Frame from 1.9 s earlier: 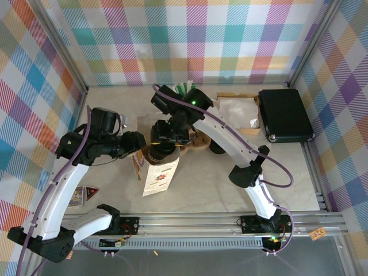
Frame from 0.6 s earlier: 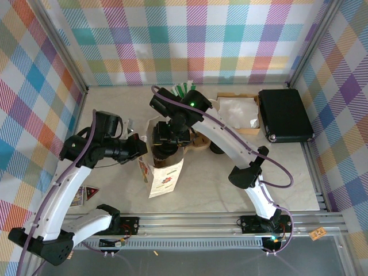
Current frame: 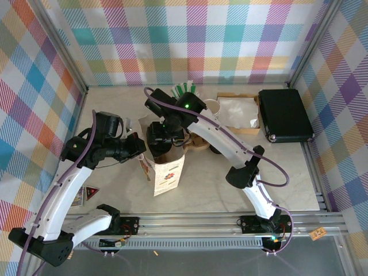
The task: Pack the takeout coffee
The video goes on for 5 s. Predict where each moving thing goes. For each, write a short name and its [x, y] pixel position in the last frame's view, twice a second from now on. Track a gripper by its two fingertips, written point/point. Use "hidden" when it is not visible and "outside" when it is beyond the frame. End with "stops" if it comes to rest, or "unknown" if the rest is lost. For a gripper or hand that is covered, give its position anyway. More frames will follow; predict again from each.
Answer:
black lidded coffee cup: [160, 150] [160, 151] [161, 152] [162, 153] [160, 158] [160, 161] [161, 162] [163, 159] [164, 155] [164, 157] [162, 160]
robot's left gripper: [146, 148]/[146, 148] [146, 151]/[146, 151] [132, 152]/[141, 148] [135, 142]/[144, 137] [135, 146]/[141, 142] [138, 150]/[138, 150] [143, 153]/[143, 153] [145, 152]/[145, 152] [150, 152]/[150, 152] [148, 153]/[148, 153] [133, 155]/[140, 151]
robot's right gripper: [153, 142]/[169, 142] [154, 145]/[169, 143] [158, 149]/[173, 145] [156, 148]/[171, 145] [152, 154]/[167, 150] [152, 156]/[167, 152] [153, 158]/[168, 153] [157, 151]/[172, 148] [157, 148]/[173, 147] [157, 152]/[172, 149] [154, 158]/[169, 152]

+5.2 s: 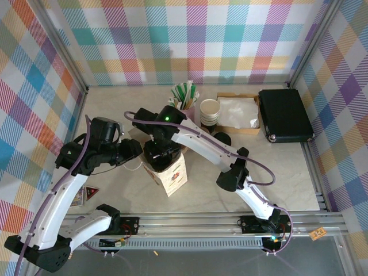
robot's left gripper: [134, 154]/[140, 150] [136, 152]/[140, 150] [140, 152]/[140, 152] [143, 157]/[143, 157] [137, 158]/[137, 158] [136, 159]/[136, 159] [138, 158]/[138, 157] stops

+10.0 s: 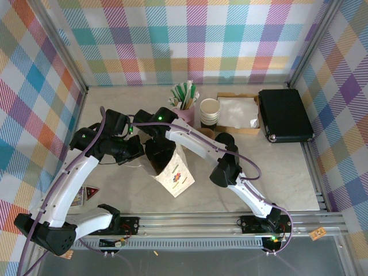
printed paper bag: [164, 159] [163, 160] [164, 159] [162, 159] [158, 161] [157, 160] [157, 158] [155, 157] stops
black lidded coffee cup: [164, 160] [164, 160] [164, 159] [163, 159] [157, 162] [156, 162] [155, 160] [152, 159] [151, 159] stops
robot's left gripper: [142, 154]/[142, 154] [141, 155]/[141, 155] [141, 155]/[141, 155] [140, 155]/[140, 155] [137, 156]/[137, 156] [136, 156]/[136, 155] [131, 155]/[141, 152] [130, 152]/[141, 149] [129, 150]/[142, 146] [129, 148]/[142, 142] [126, 151]/[141, 144]
robot's right gripper: [153, 157]/[172, 148] [152, 157]/[171, 148] [149, 154]/[168, 146] [146, 155]/[163, 149] [141, 157]/[157, 152] [140, 155]/[154, 153] [145, 151]/[158, 148] [144, 147]/[157, 145] [144, 146]/[156, 143] [143, 142]/[155, 140] [143, 144]/[154, 140]

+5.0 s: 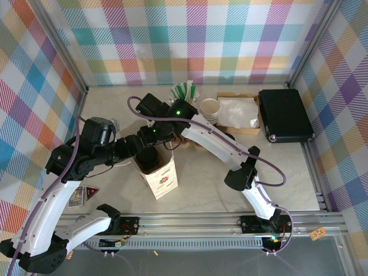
robot's left gripper: [126, 151]/[141, 144] [127, 149]/[141, 142] [127, 149]/[139, 141] [131, 147]/[142, 141] [131, 147]/[142, 140] [130, 145]/[141, 137] [126, 145]/[138, 136] [123, 142]/[132, 131] [121, 143]/[129, 130] [124, 141]/[133, 131] [131, 142]/[139, 136]
robot's right gripper: [143, 144]/[154, 140] [144, 141]/[156, 137] [143, 140]/[155, 135] [151, 133]/[161, 127] [164, 143]/[173, 137] [162, 147]/[170, 142] [167, 144]/[169, 143] stops

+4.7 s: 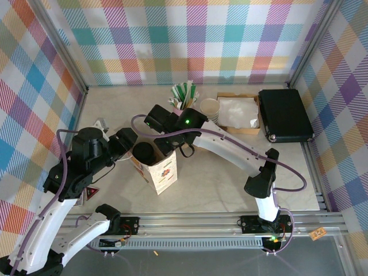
robot's left gripper: [127, 141]/[136, 133] [130, 142]/[138, 137] [129, 138]/[138, 134] [119, 129]/[130, 127] [106, 120]/[118, 116] [115, 102]/[129, 99] [111, 93]/[126, 90] [110, 88]/[125, 84] [114, 76]/[129, 73] [123, 79]/[138, 76] [127, 85]/[141, 82]
robot's right gripper: [166, 143]/[167, 143] [167, 144]/[167, 143] [165, 146]/[170, 141] [160, 146]/[174, 136] [167, 147]/[185, 132] [191, 126]/[206, 117] [205, 105]/[221, 101] [207, 96]/[224, 94] [225, 92]/[241, 93] [209, 85]/[219, 85] [197, 83]/[206, 83]

